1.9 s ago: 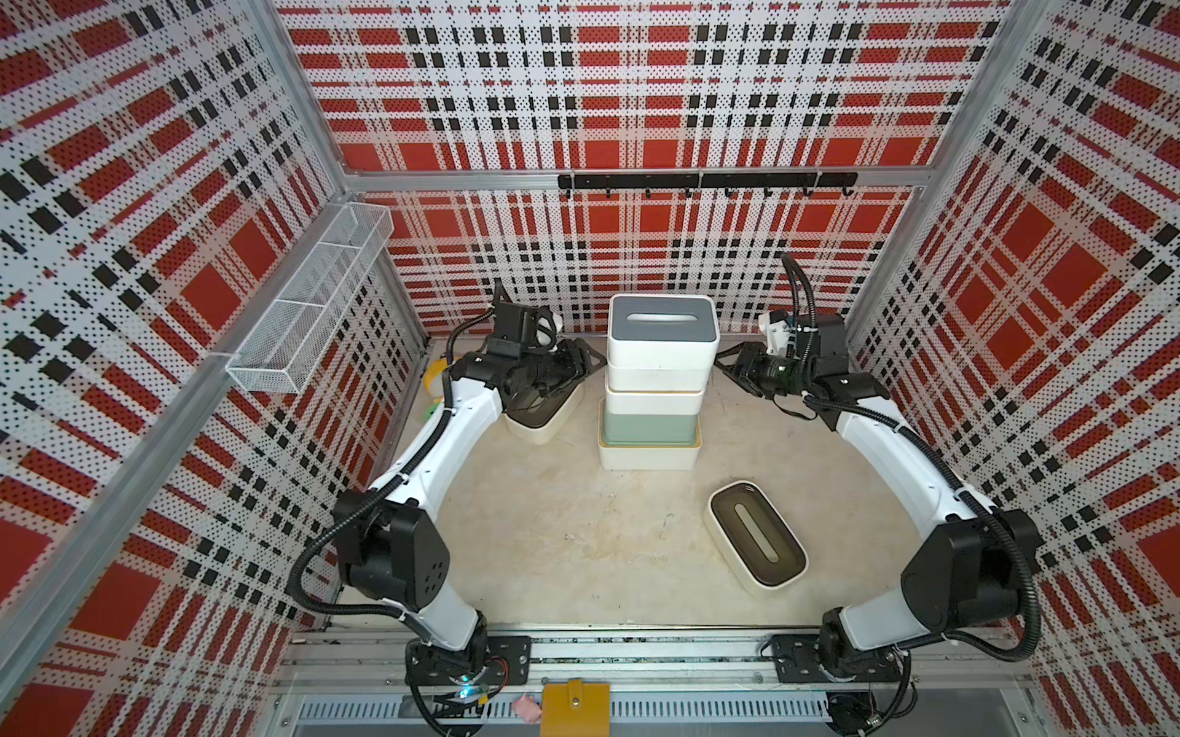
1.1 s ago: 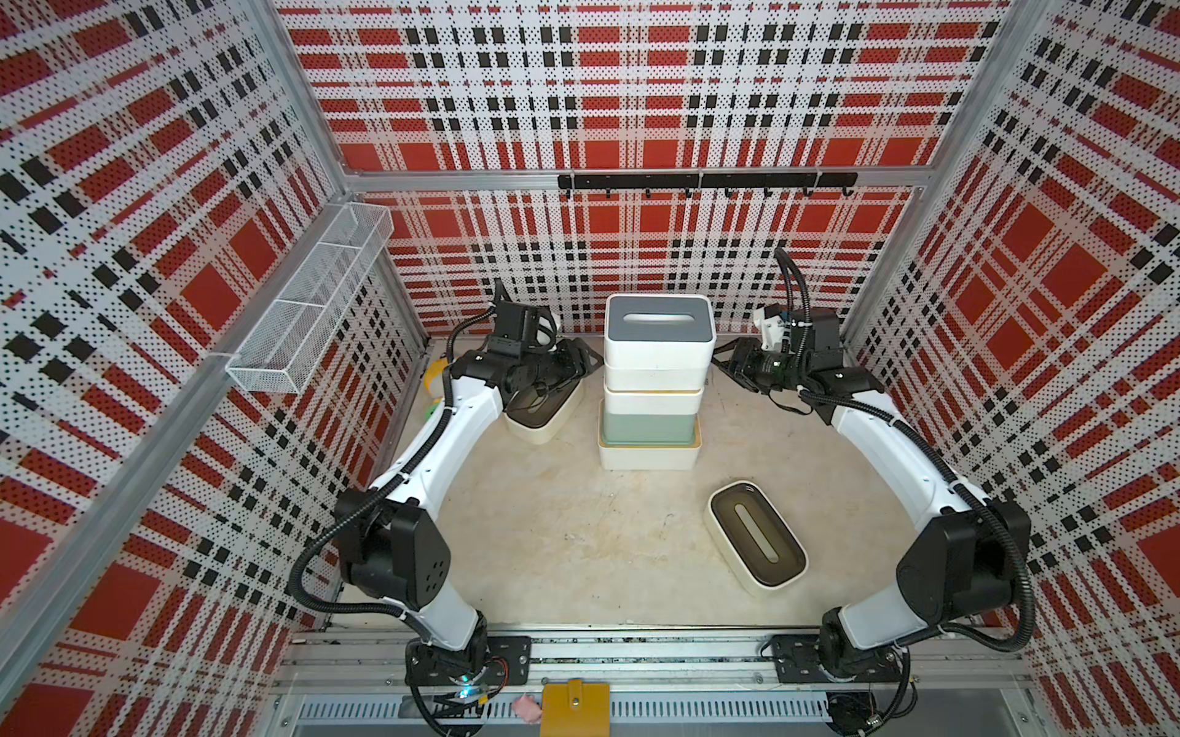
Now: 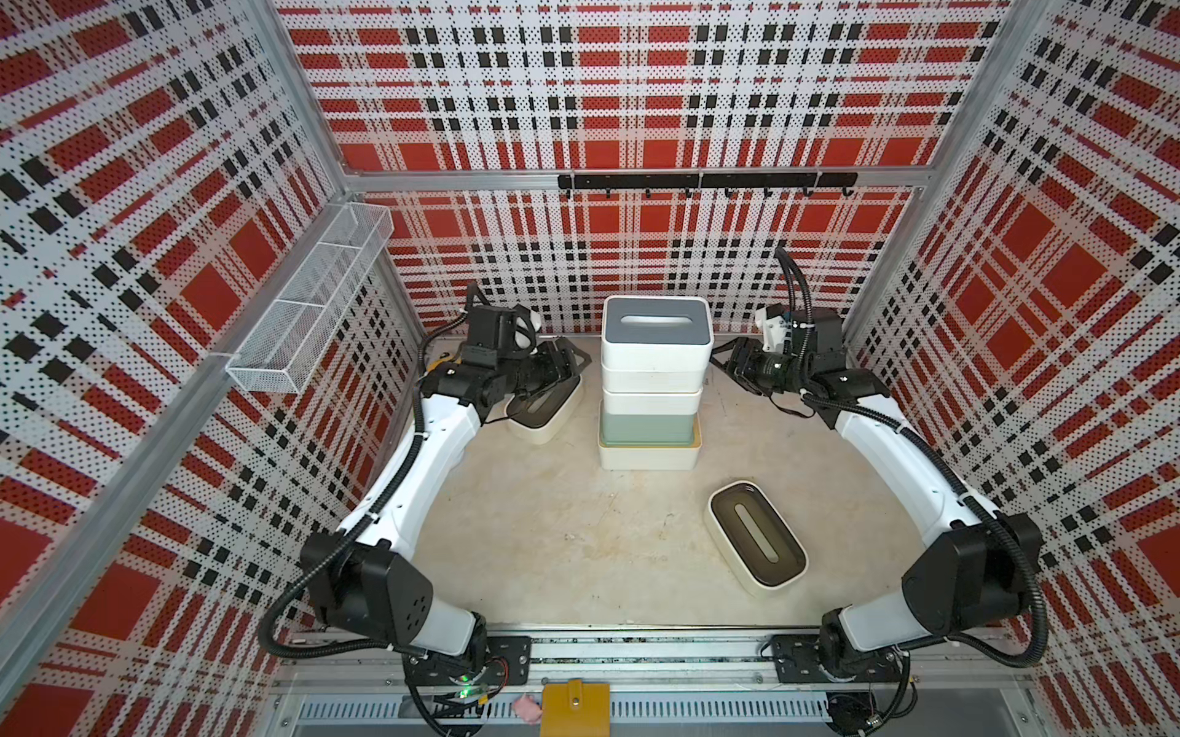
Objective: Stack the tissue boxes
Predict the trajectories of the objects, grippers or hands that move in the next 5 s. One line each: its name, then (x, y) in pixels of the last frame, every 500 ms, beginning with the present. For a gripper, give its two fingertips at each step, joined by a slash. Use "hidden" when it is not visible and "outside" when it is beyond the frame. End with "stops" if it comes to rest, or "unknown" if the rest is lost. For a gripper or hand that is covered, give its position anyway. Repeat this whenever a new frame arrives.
cream tissue box with brown lid: (544, 402) (544, 402) (544, 402) (544, 402) (547, 404) (552, 407) (552, 407) (553, 411) (551, 419) (547, 428) (548, 439)
robot's left gripper: (560, 376)/(589, 359) (516, 380)/(554, 365) (507, 367)/(548, 368) (513, 387)/(549, 392) (521, 394)/(552, 398) (525, 414)/(553, 414) (530, 416)/(555, 416) (531, 423)/(552, 423) (526, 432)/(548, 429) (507, 453)/(529, 445) (524, 452)/(548, 452)
robot's right gripper: (706, 355)/(722, 368) (721, 357)/(743, 373) (732, 361)/(761, 379) (729, 371)/(758, 389) (727, 375)/(755, 393) (724, 377)/(749, 396) (722, 381)/(748, 400) (723, 381)/(748, 400) (727, 380)/(750, 398) (732, 377)/(753, 396) (742, 384)/(768, 405)

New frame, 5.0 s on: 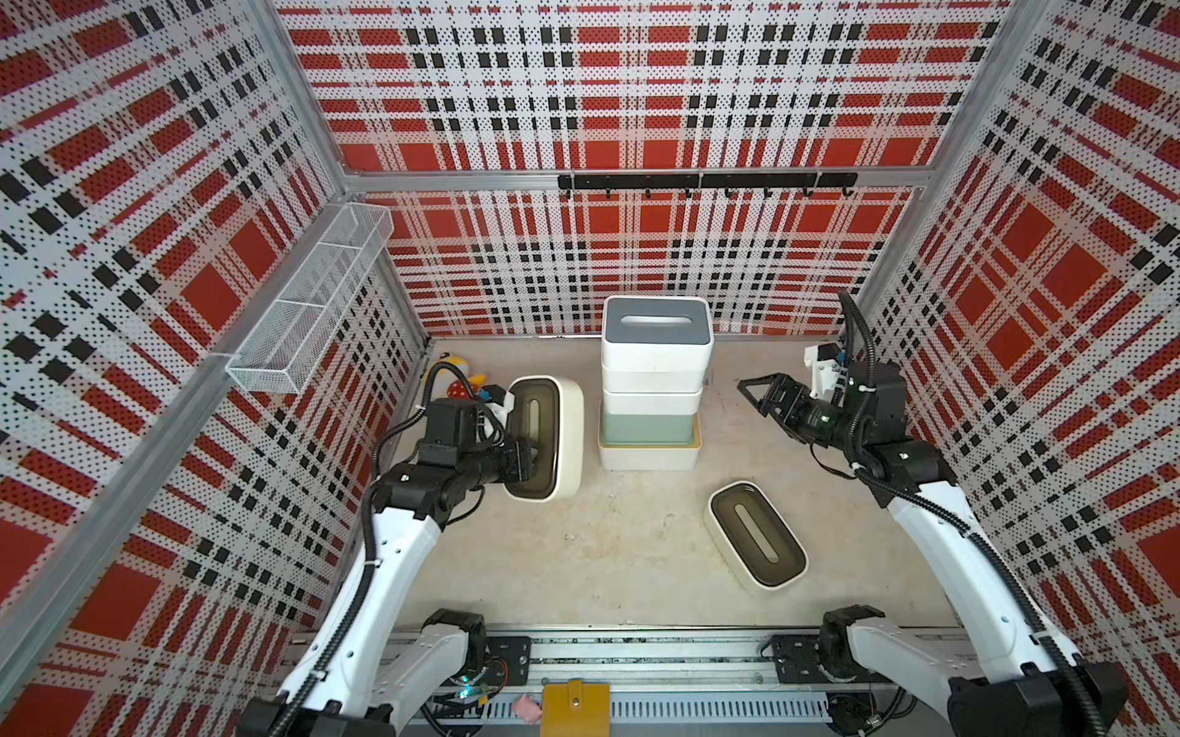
cream tissue box with brown lid: (544, 437) (598, 468) (638, 476) (659, 482) (660, 481) (657, 481) (654, 482) (652, 484) (657, 482) (658, 447) (657, 396)
robot's left gripper: (521, 451)/(545, 450) (575, 462)/(596, 479) (621, 457)/(637, 482) (634, 461)/(649, 487) (637, 459)/(651, 486) (634, 457)/(649, 483) (631, 457)/(646, 484) (635, 452)/(653, 482) (631, 447)/(653, 482) (586, 422)/(622, 463) (533, 428)/(582, 464)
robot's right gripper: (741, 384)/(767, 405) (744, 391)/(767, 405) (702, 424)/(722, 423) (687, 450)/(706, 444) (682, 454)/(705, 450) (677, 456)/(699, 453) (677, 457)/(698, 458) (676, 460)/(696, 459) (677, 459)/(700, 459) (682, 451)/(708, 451) (694, 386)/(715, 390)

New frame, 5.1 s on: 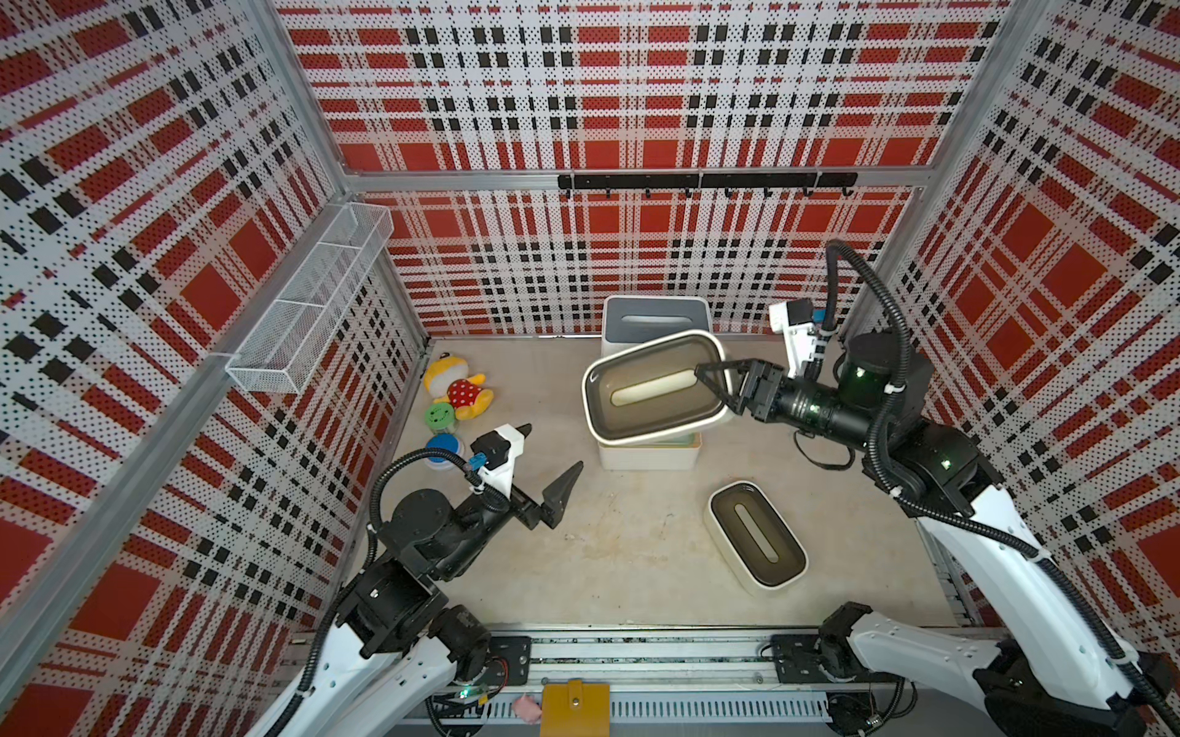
cream tissue box with brown lid: (656, 389) (662, 287) (673, 286) (664, 293) (658, 298) stops
robot's left gripper: (532, 426)/(582, 462) (540, 425)/(588, 460) (551, 427)/(597, 463) stops
robot's right gripper: (696, 370)/(715, 374) (706, 267)/(719, 288) (717, 265)/(723, 295) (705, 273)/(710, 305) (699, 277)/(705, 308) (700, 276)/(707, 307) (700, 271)/(708, 308) (699, 273)/(710, 311) (699, 278)/(713, 314) (699, 283)/(715, 318) (708, 284)/(728, 317)

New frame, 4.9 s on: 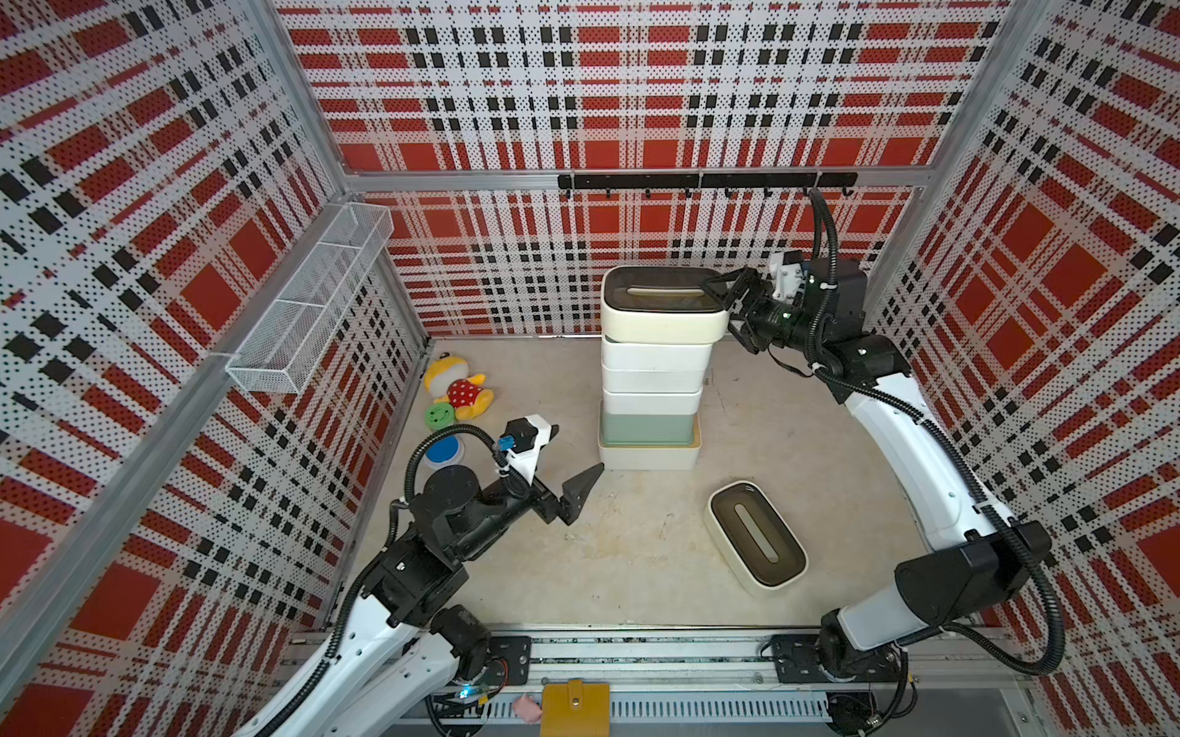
robot's left gripper: (559, 428)/(602, 464) (553, 366)/(600, 380) (568, 303)/(602, 292) (583, 290)/(615, 278) (599, 294)/(630, 284) (598, 292)/(630, 284) (596, 291)/(628, 282) (584, 288)/(617, 281) (552, 343)/(588, 342) (548, 440)/(582, 450) (550, 450)/(584, 459)
robot's right gripper: (704, 282)/(722, 316) (722, 279)/(746, 308) (716, 266)/(737, 293) (709, 266)/(729, 292) (707, 264)/(726, 291) (706, 263)/(724, 290) (704, 264)/(722, 291) (717, 269)/(736, 296) (765, 368)/(800, 389) (758, 497)/(798, 523) (752, 502)/(790, 527)

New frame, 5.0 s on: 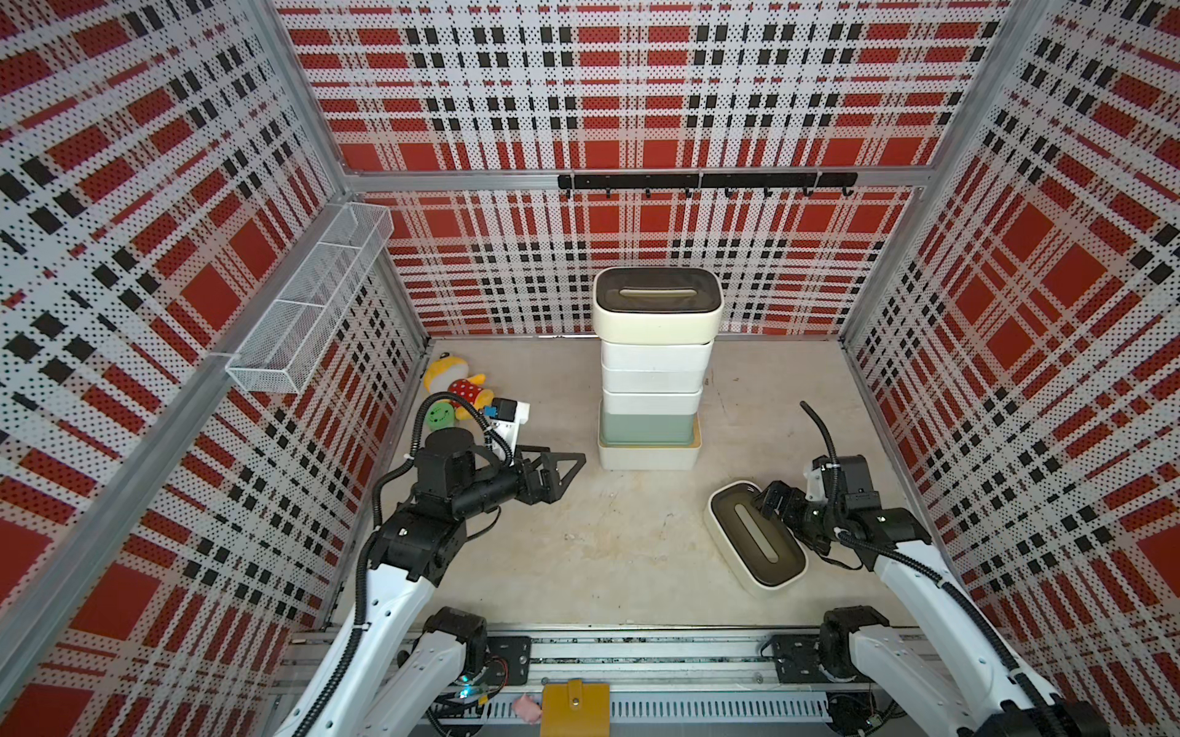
cream tissue box with brown lid: (756, 536) (737, 538) (736, 538) (732, 534) (729, 530) (723, 525) (713, 522) (697, 523) (690, 523) stops
robot's left gripper: (550, 450)/(584, 459) (560, 452)/(593, 460) (565, 455)/(598, 463) (569, 457)/(603, 466) (570, 458)/(604, 466) (570, 458)/(604, 466) (600, 480)/(627, 486) (635, 505)/(662, 508) (634, 509)/(664, 508) (639, 507)/(667, 500) (639, 501)/(666, 493)
robot's right gripper: (752, 502)/(790, 527) (733, 515)/(771, 536) (733, 531)/(767, 542) (733, 533)/(762, 539) (729, 532)/(758, 537) (728, 532)/(752, 535) (714, 523)/(736, 518) (694, 523)/(715, 514) (687, 522)/(707, 512) stops

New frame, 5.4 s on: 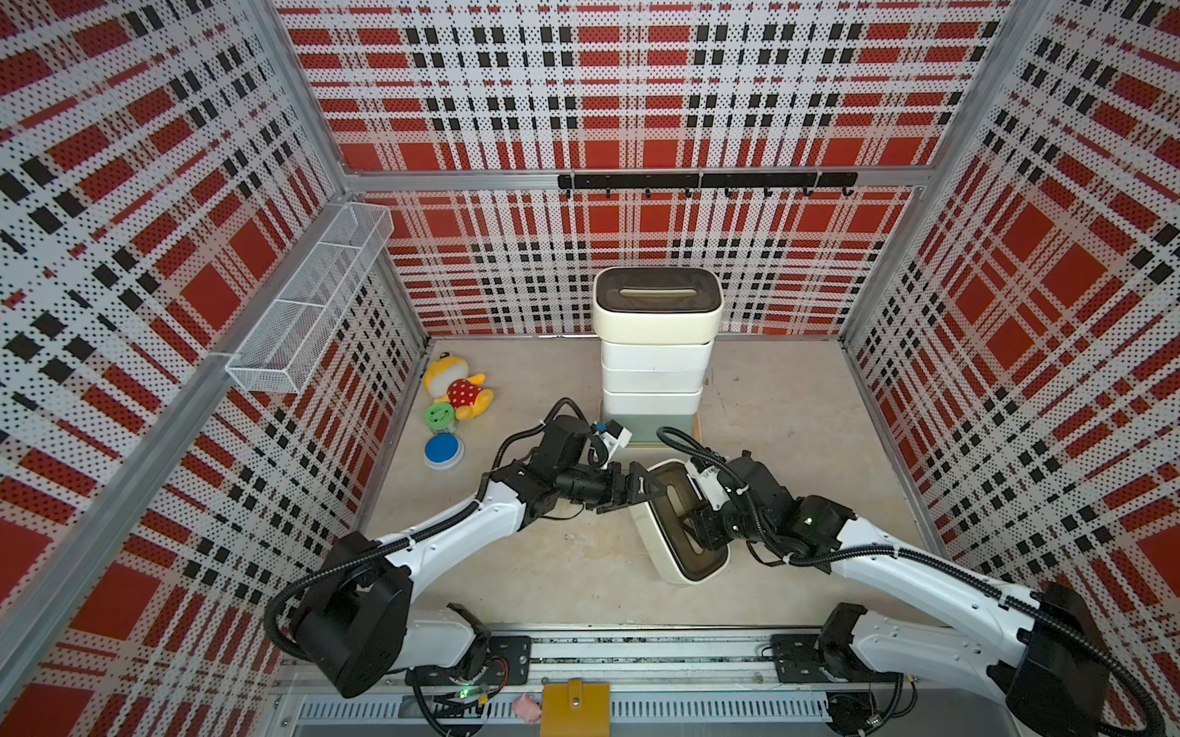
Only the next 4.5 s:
cream tissue box with brown lid: (678, 521) (678, 521) (669, 523) (660, 518) (648, 481) (627, 394) (647, 267) (651, 241) (656, 245) (660, 256)
robot's left gripper: (640, 499)/(666, 492) (639, 500)/(662, 493) (632, 500)/(654, 494) (621, 503)/(644, 496) (599, 460)/(618, 456) (568, 375)/(582, 373) (586, 275)/(597, 248) (595, 262)/(606, 226) (602, 267)/(617, 229) (605, 270)/(622, 229)
robot's right gripper: (678, 522)/(698, 511) (677, 522)/(697, 510) (671, 520)/(691, 507) (662, 495)/(694, 478) (703, 454)/(747, 433) (740, 436)/(789, 419) (727, 450)/(772, 430) (722, 454)/(765, 431) (717, 456)/(759, 434) (715, 462)/(757, 441)

